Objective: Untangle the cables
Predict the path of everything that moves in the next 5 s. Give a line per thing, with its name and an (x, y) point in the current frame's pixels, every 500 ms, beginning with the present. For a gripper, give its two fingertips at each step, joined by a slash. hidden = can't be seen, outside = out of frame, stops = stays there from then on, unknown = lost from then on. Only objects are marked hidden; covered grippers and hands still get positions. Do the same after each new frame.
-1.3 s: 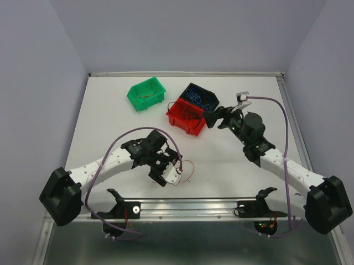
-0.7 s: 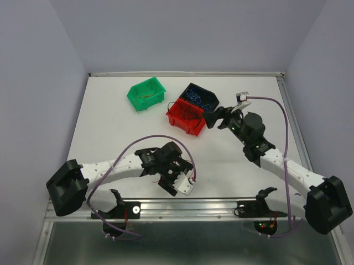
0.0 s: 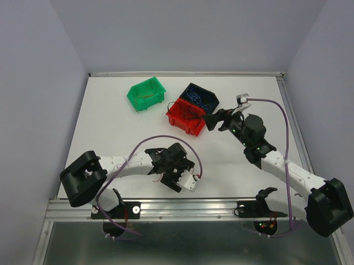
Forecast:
thin orange cable: (178, 173) (169, 158) (150, 120) (129, 68) (127, 64) (126, 72) (128, 81) (120, 68) (126, 63) (130, 67) (139, 77)
robot's left gripper: (183, 167)/(175, 182) (174, 169)/(174, 170) (160, 111)/(160, 111) (127, 53)/(127, 53) (123, 53)/(123, 53) (128, 63)/(128, 63) (131, 73)/(131, 73) (118, 52)/(118, 52) (122, 49)/(122, 49) (128, 53)/(128, 53) (139, 63)/(139, 63)

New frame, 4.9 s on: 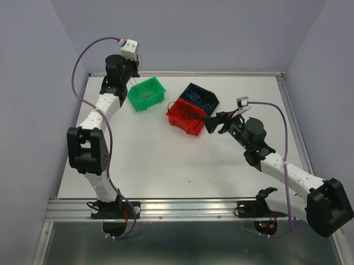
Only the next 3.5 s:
thin orange cable: (137, 76) hidden hidden (143, 97) (143, 98) stops
robot's left gripper: (138, 61)/(138, 61) (147, 78)/(147, 78) (152, 88)/(152, 88) (153, 92)/(153, 92) (146, 102)/(146, 102) (144, 99)/(147, 103) (138, 88)/(145, 96) (116, 96)/(133, 105)
robot's right gripper: (201, 118)/(214, 114) (203, 119)/(215, 115) (203, 119)/(215, 115) (202, 120)/(215, 115) (201, 122)/(213, 117) (199, 123)/(211, 119) (198, 123)/(210, 118) (209, 126)/(221, 119)

